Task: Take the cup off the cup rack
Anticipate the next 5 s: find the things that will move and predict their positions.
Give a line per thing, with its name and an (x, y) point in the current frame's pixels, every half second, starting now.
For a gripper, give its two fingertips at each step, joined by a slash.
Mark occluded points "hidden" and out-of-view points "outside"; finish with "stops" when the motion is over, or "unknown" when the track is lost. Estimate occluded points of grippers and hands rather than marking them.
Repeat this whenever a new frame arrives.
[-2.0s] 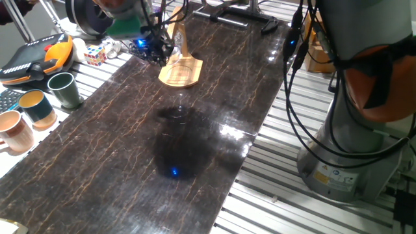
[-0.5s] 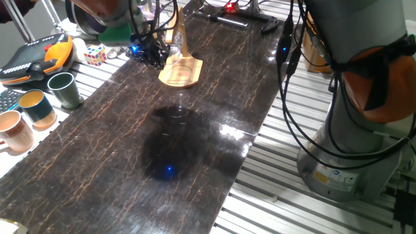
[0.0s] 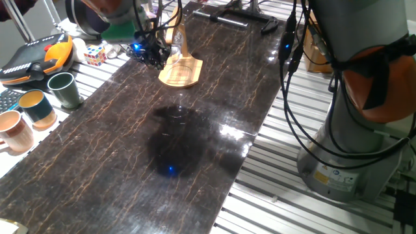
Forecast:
gripper: (159, 68)/(160, 68) (157, 68)/(157, 68) (155, 63)/(155, 63) (153, 58)/(154, 58) (153, 56)/(153, 56) (153, 54)/(154, 55) (150, 53)/(158, 55) stops

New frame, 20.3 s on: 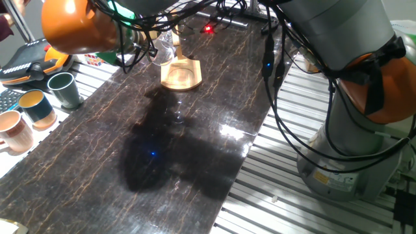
clear glass cup: (162, 49) (161, 49) (159, 49) (158, 51) (155, 55) (153, 64) (153, 66) (154, 70) stops
gripper: (149, 48)/(149, 48) (147, 48)/(147, 48) (145, 48)/(145, 49) (143, 50)/(143, 51) (141, 56)/(142, 56) (140, 62)/(141, 63) (141, 64)/(142, 65) (142, 68)/(143, 69) stops

